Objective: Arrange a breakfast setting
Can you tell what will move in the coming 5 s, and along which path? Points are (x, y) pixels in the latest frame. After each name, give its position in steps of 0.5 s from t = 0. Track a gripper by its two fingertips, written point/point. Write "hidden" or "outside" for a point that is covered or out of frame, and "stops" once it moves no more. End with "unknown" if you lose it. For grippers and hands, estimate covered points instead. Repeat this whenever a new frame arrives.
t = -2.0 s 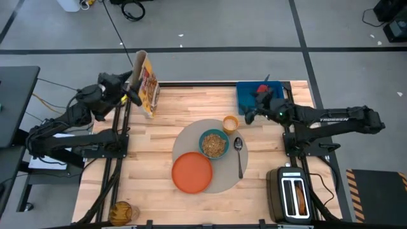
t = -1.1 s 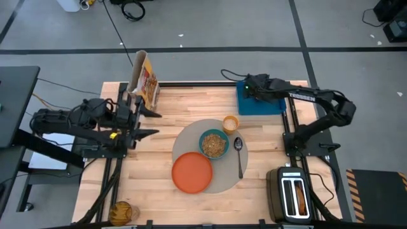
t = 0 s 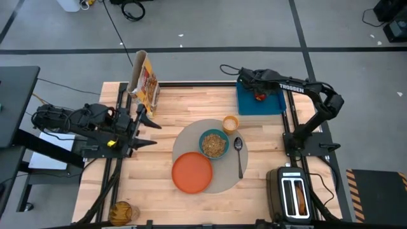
robot's right gripper: (255, 88)/(265, 89) (255, 87)/(269, 89) (250, 84)/(263, 87) (253, 92)/(265, 97) (251, 98)/(263, 101) (256, 91)/(268, 97) (255, 94)/(265, 99) (253, 97)/(264, 100) (258, 91)/(268, 96) stops

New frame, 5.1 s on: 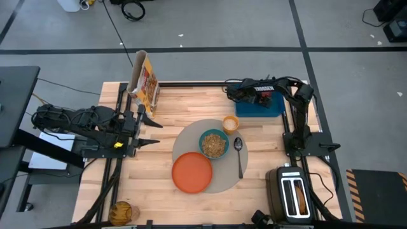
red apple: (265, 94) hidden hidden hidden (243, 98) hidden (186, 113) (180, 140) stops
robot's left gripper: (163, 128)/(160, 142) (163, 125)/(161, 139) (163, 123)/(161, 137) (163, 123)/(161, 137) (163, 124)/(161, 137) (150, 117)/(147, 131) (148, 120)/(147, 133) (165, 130)/(164, 140) (168, 134)/(167, 143) (175, 135)/(174, 143) (180, 139)/(180, 142)
robot's right gripper: (258, 94)/(267, 99) (240, 98)/(251, 99) (238, 97)/(252, 97) (236, 94)/(250, 96) (238, 91)/(250, 92) (228, 82)/(241, 79) (179, 112)/(188, 102) (172, 143)/(177, 129) stops

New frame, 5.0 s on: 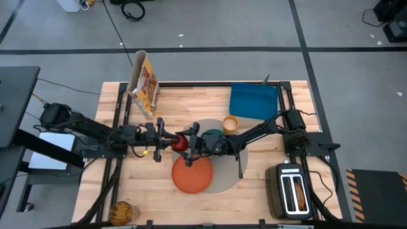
red apple: (179, 142) (179, 143) (183, 138) (187, 133) (191, 130) stops
robot's left gripper: (180, 139)/(180, 142) (179, 141)/(179, 141) (180, 135)/(180, 136) (189, 129)/(190, 130) (194, 127)/(194, 128) (194, 128)/(194, 129) (193, 124)/(194, 129) (192, 122)/(194, 127) (191, 124)/(192, 131) (190, 130)/(190, 137) (190, 130)/(190, 137)
robot's right gripper: (171, 146)/(175, 131) (171, 146)/(176, 129) (179, 149)/(185, 130) (183, 160)/(187, 139) (190, 170)/(194, 148) (191, 168)/(197, 146) (191, 166)/(198, 145) (192, 167)/(198, 146) (200, 163)/(207, 142) (249, 170)/(260, 158) (294, 201)/(307, 193)

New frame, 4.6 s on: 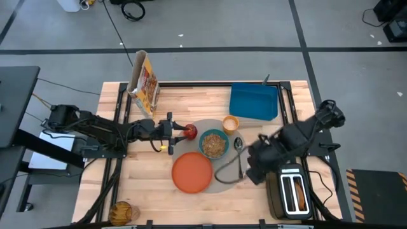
bagel half: (300, 197) (300, 197) (300, 197) (300, 197) (300, 197) (303, 197) (309, 196) (310, 195) (252, 182) (194, 174) (189, 173)
robot's left gripper: (190, 130)/(190, 137) (190, 131)/(190, 138) (190, 138)/(189, 145) (190, 137)/(189, 144) (190, 137)/(189, 144) (190, 137)/(189, 144) (190, 137)/(189, 144) (190, 137)/(189, 144) (187, 143)/(186, 151) (176, 166)/(173, 173) (170, 178)/(166, 185)
robot's right gripper: (257, 180)/(270, 170) (296, 200)/(308, 193) (298, 200)/(308, 194) (298, 201)/(305, 197) (300, 200)/(306, 196) (300, 201)/(305, 198) (306, 197)/(307, 196) (320, 192)/(321, 191) (259, 182)/(260, 182) (203, 179)/(203, 179) (194, 178)/(196, 177)

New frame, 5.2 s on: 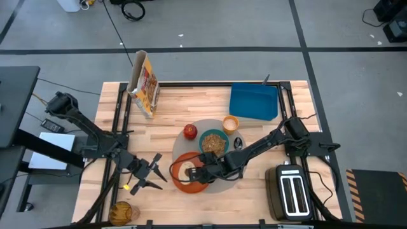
robot's left gripper: (167, 182)/(162, 189) (170, 178)/(165, 185) (183, 160)/(181, 167) (187, 141)/(186, 148) (188, 124)/(188, 131) (184, 112)/(186, 118) (179, 111)/(180, 118) (178, 116)/(179, 122) (169, 120)/(169, 123) (162, 128)/(162, 128) (157, 124)/(157, 124)
robot's right gripper: (194, 176)/(197, 175) (206, 169)/(209, 165) (192, 184)/(192, 183) (206, 162)/(206, 162) (236, 141)/(236, 140) (247, 129)/(247, 128) (258, 131)/(257, 129) (254, 129)/(254, 128) stops

